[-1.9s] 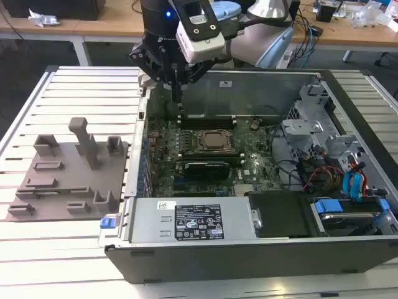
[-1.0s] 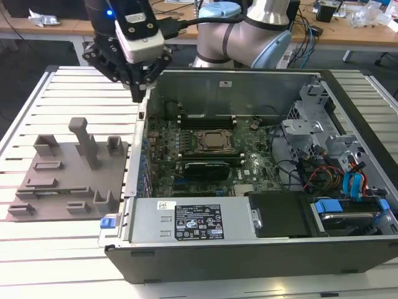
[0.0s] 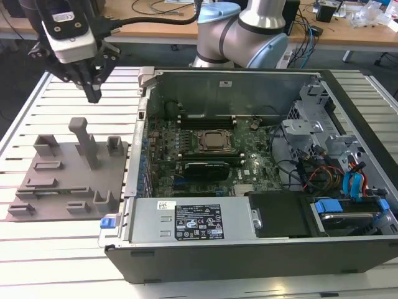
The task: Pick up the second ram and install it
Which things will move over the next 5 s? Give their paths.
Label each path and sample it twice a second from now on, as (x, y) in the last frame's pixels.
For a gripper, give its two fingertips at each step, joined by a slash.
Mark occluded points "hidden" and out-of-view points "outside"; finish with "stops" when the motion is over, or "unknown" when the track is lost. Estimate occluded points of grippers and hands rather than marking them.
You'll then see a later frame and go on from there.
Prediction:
black robot gripper: (91, 102)/(96, 102) (75, 102)/(80, 102) (59, 103)/(64, 103) (44, 103)/(49, 103) (29, 104)/(33, 104) (20, 113)/(24, 113) (20, 124)/(25, 124) (21, 131)/(26, 131) stops

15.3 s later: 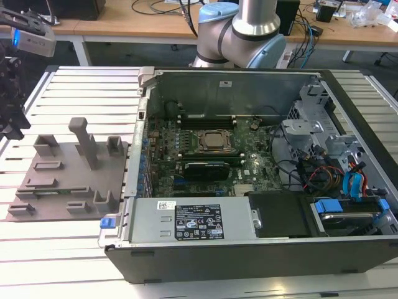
black robot gripper: (19, 139)/(28, 128) (22, 144)/(31, 132) (25, 148)/(33, 136) (27, 151)/(35, 139) (30, 154)/(37, 142) (32, 156)/(39, 145) (34, 159)/(41, 148) (36, 162)/(43, 151) (39, 165)/(45, 154) (40, 167)/(47, 156) (42, 170)/(49, 159)

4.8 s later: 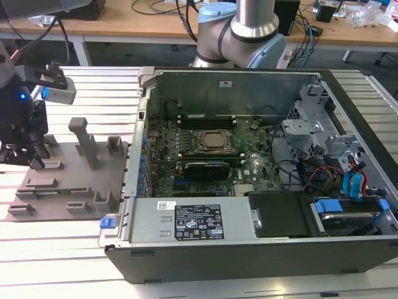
black robot gripper: (41, 169)/(48, 158) (43, 171)/(50, 160) (45, 174)/(51, 163) (47, 177)/(53, 166) (49, 180)/(55, 169) (50, 183)/(56, 172) (51, 186)/(56, 176) (52, 189)/(57, 179) (53, 192)/(57, 183) (54, 195)/(58, 186) (54, 194)/(57, 188)

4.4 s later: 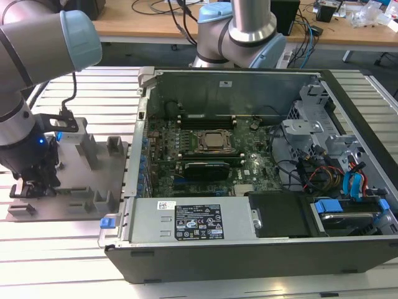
green RAM stick: (53, 192) (53, 192) (53, 192) (51, 190) (48, 188) (46, 185) (43, 182) (39, 178) (35, 173) (30, 167) (26, 162)
black robot gripper: (53, 195)/(58, 186) (54, 194)/(57, 187) (55, 194)/(57, 189) (54, 192)/(55, 188) (52, 189)/(54, 185) (50, 186)/(52, 182) (48, 183)/(50, 179) (46, 179)/(47, 175) (41, 173)/(43, 170) (37, 168)/(39, 164) (34, 162)/(36, 158)

